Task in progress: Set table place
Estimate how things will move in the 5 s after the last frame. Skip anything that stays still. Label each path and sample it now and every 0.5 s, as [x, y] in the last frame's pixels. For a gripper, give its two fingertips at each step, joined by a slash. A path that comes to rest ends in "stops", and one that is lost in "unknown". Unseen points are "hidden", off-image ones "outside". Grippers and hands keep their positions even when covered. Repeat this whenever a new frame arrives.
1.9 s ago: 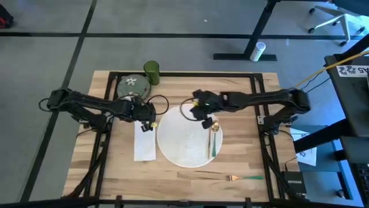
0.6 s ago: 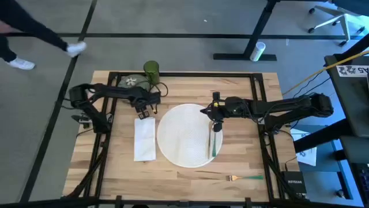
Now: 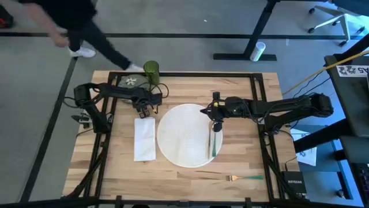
green plate with white flowers: [134, 88] [134, 88] [134, 90] [134, 91] [135, 92] [135, 94] [134, 94] [134, 94] [134, 94] [133, 95] [140, 94]

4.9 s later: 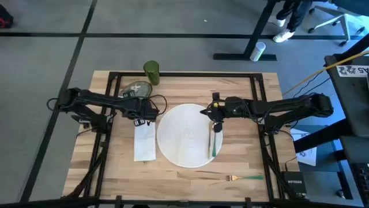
green plate with white flowers: [136, 92] [155, 99] [170, 109] [182, 121] [183, 126] [182, 129] stops
left gripper: [130, 100]/[129, 102] [145, 106]/[144, 108] [159, 115]/[157, 117] [171, 126]/[170, 128] [172, 131]/[170, 133] [170, 135]/[169, 136] [171, 136]/[170, 138] [171, 136]/[170, 138] [171, 137]/[170, 138] stops

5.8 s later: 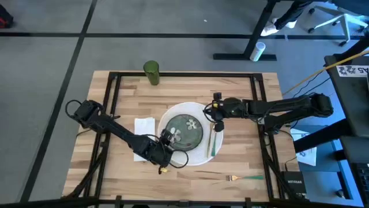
left gripper: [171, 138]/[171, 144] [167, 135]/[168, 142] [165, 133]/[166, 140] [164, 132]/[165, 139] [164, 132]/[165, 136] [164, 131]/[165, 135] [164, 131]/[165, 135] [164, 131]/[165, 135] [164, 131]/[165, 135] [164, 132]/[165, 135] [165, 136]/[166, 139]
right gripper: [203, 110]/[203, 112] [203, 112]/[203, 114] [203, 114]/[203, 115] [204, 117]/[204, 118] [204, 122]/[204, 123] [204, 125]/[205, 127] [204, 126]/[205, 127] [208, 125]/[209, 127] [212, 124]/[212, 126] [216, 126]/[216, 128] [219, 128]/[220, 130]

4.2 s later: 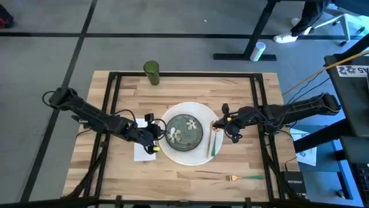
left gripper: [164, 131]/[165, 135] [164, 132]/[165, 136] [166, 138]/[166, 141] [167, 139]/[167, 142] [166, 135]/[166, 138] [165, 133]/[165, 136] stops
right gripper: [212, 125]/[213, 127] [218, 127]/[219, 128] [220, 129]/[220, 131] [224, 141]/[224, 143] [225, 147]/[229, 156] [219, 158]/[227, 169] [220, 167]/[229, 178] [224, 172]/[231, 181] [228, 174]/[232, 180] [232, 176]/[233, 179] [224, 168]/[225, 170]

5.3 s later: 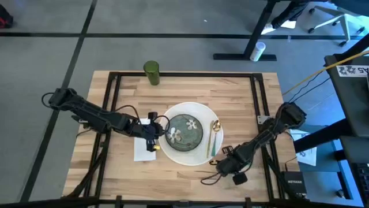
gold fork with green handle: hidden hidden hidden [178, 129] [163, 128] [155, 128] [153, 129] [150, 131] [146, 129] [141, 129] [137, 128]
left gripper: [165, 131]/[165, 134] [165, 131]/[165, 133] [161, 122]/[161, 124] [157, 113]/[157, 115] [150, 104]/[151, 106] [150, 103]/[151, 105] [150, 103]/[151, 105] [150, 103]/[151, 105] [149, 103]/[150, 105] [149, 103]/[150, 105] [148, 106]/[149, 108]
right gripper: [220, 164]/[221, 165] [205, 144]/[205, 146] [190, 135]/[191, 137] [176, 127]/[177, 129] [161, 127]/[161, 129] [154, 125]/[155, 127] [151, 125]/[152, 127] [148, 127]/[149, 129] [144, 128]/[145, 130] [144, 128]/[146, 132] [152, 127]/[156, 133]

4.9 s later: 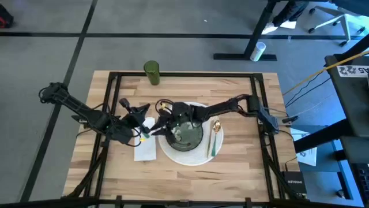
left gripper: [149, 103]/[150, 105] [144, 116]/[144, 118] [137, 124]/[136, 129] [134, 124]/[130, 132] [136, 122]/[130, 130] [137, 122]/[130, 130] [137, 122]/[130, 130] [136, 122]/[131, 129] [134, 124]/[132, 127] [134, 124]/[132, 126] [135, 127]/[133, 128]
right gripper: [148, 129]/[152, 135] [168, 120]/[172, 125] [183, 120]/[187, 125] [189, 125]/[192, 132] [189, 127]/[193, 136] stops

